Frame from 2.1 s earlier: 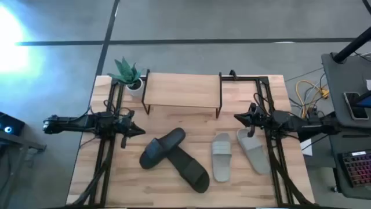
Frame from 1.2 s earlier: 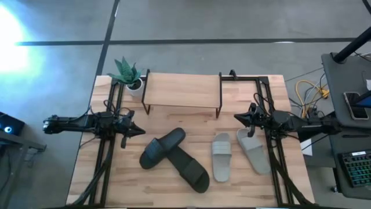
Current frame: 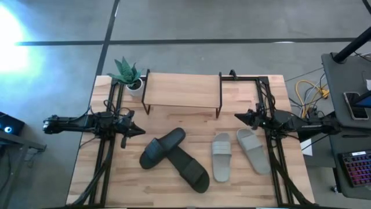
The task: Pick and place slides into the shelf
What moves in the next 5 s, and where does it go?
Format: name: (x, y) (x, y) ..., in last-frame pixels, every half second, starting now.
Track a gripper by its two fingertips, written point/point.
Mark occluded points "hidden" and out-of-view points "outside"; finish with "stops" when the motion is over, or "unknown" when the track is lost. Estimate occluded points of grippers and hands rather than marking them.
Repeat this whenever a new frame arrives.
light grey slide sandal: (221, 157) (221, 157) (221, 157) (221, 157) (221, 157) (221, 157) (221, 157) (221, 157) (221, 156) (216, 150) (199, 126)
robot's left gripper: (145, 133)/(145, 133) (145, 133)/(145, 133) (145, 133)/(145, 133) (143, 125)/(143, 125) (137, 119)/(137, 119) (139, 123)/(139, 123) (147, 128)/(147, 128) stops
robot's right gripper: (234, 115)/(234, 115) (244, 101)/(244, 101) (237, 97)/(237, 97) (223, 105)/(223, 105) (231, 116)/(231, 116) (232, 148)/(234, 145) (227, 157)/(230, 149) (219, 162)/(220, 154) (218, 150)/(220, 143) (218, 143)/(218, 143) (199, 107)/(199, 107)

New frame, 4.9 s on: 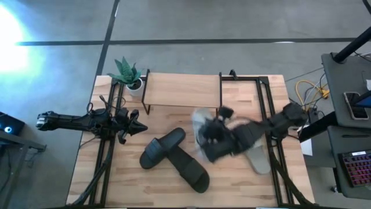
light grey slide sandal: (203, 135) (181, 90) (179, 84) (177, 88) (177, 90) stops
robot's right gripper: (204, 117)/(204, 117) (181, 77)/(181, 77) (180, 72)/(180, 72) (179, 77)/(180, 74) (183, 83)/(185, 79) (187, 84)/(189, 79) (210, 103)/(215, 100) (237, 143)/(241, 141) (254, 150)/(255, 144) (255, 150)/(256, 140) (251, 147)/(252, 137)

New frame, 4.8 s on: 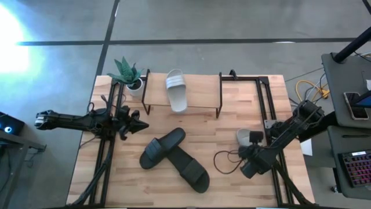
light grey slide sandal: (253, 151) (252, 151) (241, 149) (223, 135) (210, 95) (198, 85) (192, 86) stops
robot's left gripper: (150, 126)/(150, 126) (152, 125)/(152, 125) (152, 125)/(152, 125) (152, 123)/(152, 123) (152, 122)/(152, 122) (149, 115)/(149, 115) (152, 116)/(152, 116) (155, 116)/(155, 116) (165, 110)/(165, 110) (171, 97)/(171, 97) (171, 88)/(171, 88)
robot's right gripper: (252, 151)/(252, 141) (252, 144)/(253, 135) (245, 135)/(245, 135) (225, 118)/(225, 118) (212, 83)/(212, 82) (199, 74)/(199, 74) (192, 77)/(193, 75) (194, 81)/(197, 75) (206, 86)/(209, 80) (232, 86)/(234, 84) (237, 90)/(239, 88)

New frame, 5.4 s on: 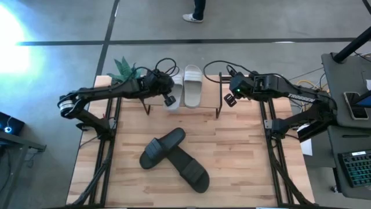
robot's left gripper: (171, 84)/(171, 84) (172, 86)/(172, 86) (174, 100)/(174, 100) (172, 106)/(172, 106) (174, 103)/(174, 103) (175, 100)/(175, 100) (171, 108)/(171, 108) (159, 135)/(159, 135) (147, 155)/(147, 155) (146, 164)/(146, 164) (153, 171)/(153, 171)
robot's right gripper: (233, 88)/(234, 86) (233, 87)/(234, 86) (209, 97)/(209, 97) (192, 101)/(192, 101) (194, 106)/(194, 106) (194, 106)/(194, 106) (197, 96)/(197, 96) (201, 120)/(204, 115) (177, 138)/(181, 134) (178, 139)/(182, 135) (179, 136)/(183, 132)

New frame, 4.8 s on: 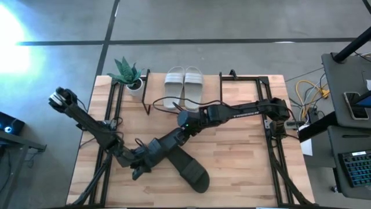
black slide sandal: (162, 148) (164, 146) (168, 144) (168, 144) (168, 144) (172, 144) (179, 143) (186, 142) stops
robot's left gripper: (151, 172)/(151, 172) (150, 167)/(150, 167) (143, 145)/(143, 145) (142, 143)/(142, 143) (145, 152)/(145, 152) (160, 142)/(160, 142) (169, 138)/(169, 138) (177, 141)/(177, 141) (167, 149)/(167, 149) (161, 156)/(161, 156) (170, 149)/(170, 149)
robot's right gripper: (178, 137)/(183, 133) (180, 136)/(184, 131) (181, 134)/(186, 130) (190, 133)/(194, 129) (191, 130)/(195, 125) (192, 129)/(195, 125) (193, 128)/(196, 124) (197, 129)/(200, 125) (199, 138)/(202, 134) (201, 159)/(202, 154) (201, 156)/(203, 152)

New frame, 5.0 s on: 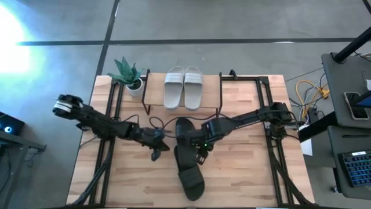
black slide sandal: (186, 142) (189, 140) (191, 139) (191, 139) (191, 139) (191, 139) (192, 140) (184, 137) (179, 135) (179, 135) (182, 133)
black slide sandal: (189, 172) (191, 171) (192, 171) (188, 172) (188, 172) (188, 172) (186, 172) (174, 169) (166, 167) (166, 167) (164, 165)
robot's left gripper: (170, 149)/(170, 149) (181, 149)/(181, 149) (188, 145)/(188, 145) (187, 144)/(187, 144) (176, 159)/(176, 159) (171, 168)/(171, 168) (163, 181)/(163, 181) (160, 185)/(160, 185) (163, 182)/(163, 182) (163, 182)/(163, 182) (160, 186)/(160, 186)
robot's right gripper: (201, 156)/(203, 152) (199, 156)/(202, 152) (200, 160)/(203, 156) (204, 166)/(207, 162) (206, 174)/(210, 170) (208, 175)/(211, 172) (203, 179)/(203, 179) (171, 175)/(172, 175) (178, 170)/(178, 170) (162, 146)/(162, 146) (170, 145)/(170, 145)

